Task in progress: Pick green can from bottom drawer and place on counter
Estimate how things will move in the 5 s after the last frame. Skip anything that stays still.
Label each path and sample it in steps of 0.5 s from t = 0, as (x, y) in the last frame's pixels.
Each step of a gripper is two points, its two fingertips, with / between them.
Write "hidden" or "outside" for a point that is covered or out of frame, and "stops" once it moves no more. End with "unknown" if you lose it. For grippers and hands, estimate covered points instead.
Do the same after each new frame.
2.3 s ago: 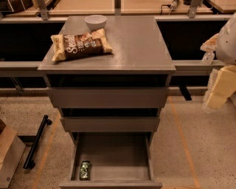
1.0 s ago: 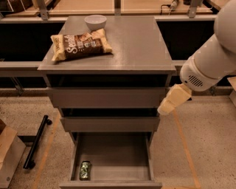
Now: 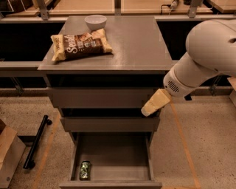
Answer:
gripper with beige fingers: (144, 113)/(145, 108) (128, 126)/(129, 121) (111, 138)/(112, 135) (111, 137)/(112, 134) (110, 137)/(111, 133) (103, 137)/(104, 134) (97, 140)/(98, 137) (93, 143)/(95, 140) (94, 143)/(96, 141) (90, 150)/(92, 147) (87, 157)/(90, 154)

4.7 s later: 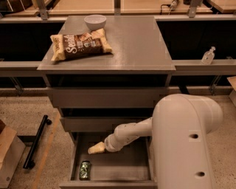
gripper with beige fingers: (89, 152)/(91, 149) (86, 159)/(89, 157) (84, 161)/(88, 159) (82, 161)/(89, 160) (79, 163)/(92, 162) (75, 164)/(94, 164) (74, 165)/(95, 165) (78, 167)/(89, 167) (78, 168)/(87, 168) (79, 168)/(88, 168) (82, 166)/(88, 168)

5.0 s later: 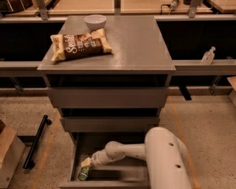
green can: (85, 171) (89, 168) (94, 164) (101, 159) (108, 152) (114, 143) (121, 130) (121, 128) (121, 120) (117, 101) (115, 96)
gripper with beige fingers: (82, 166)/(88, 168) (87, 162)/(93, 164) (94, 158)/(98, 159) (101, 153)/(104, 154) (107, 147)/(110, 147) (113, 138)/(116, 138) (119, 125)/(122, 124) (119, 123)/(122, 121) (118, 117)/(121, 114) (114, 99)/(117, 93) (111, 94)/(115, 88)

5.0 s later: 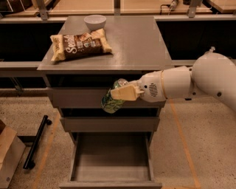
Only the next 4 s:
green can: (115, 96) (119, 84) (128, 64) (131, 47) (132, 45) (136, 44) (142, 38) (140, 40) (134, 48)
gripper with beige fingers: (111, 94)/(115, 88) (114, 82)/(118, 77) (122, 62)/(126, 56) (124, 44)/(128, 39) (124, 42)/(129, 37) (128, 41)/(132, 35) (133, 35)/(137, 30) (132, 36)/(135, 31) (127, 43)/(129, 37)

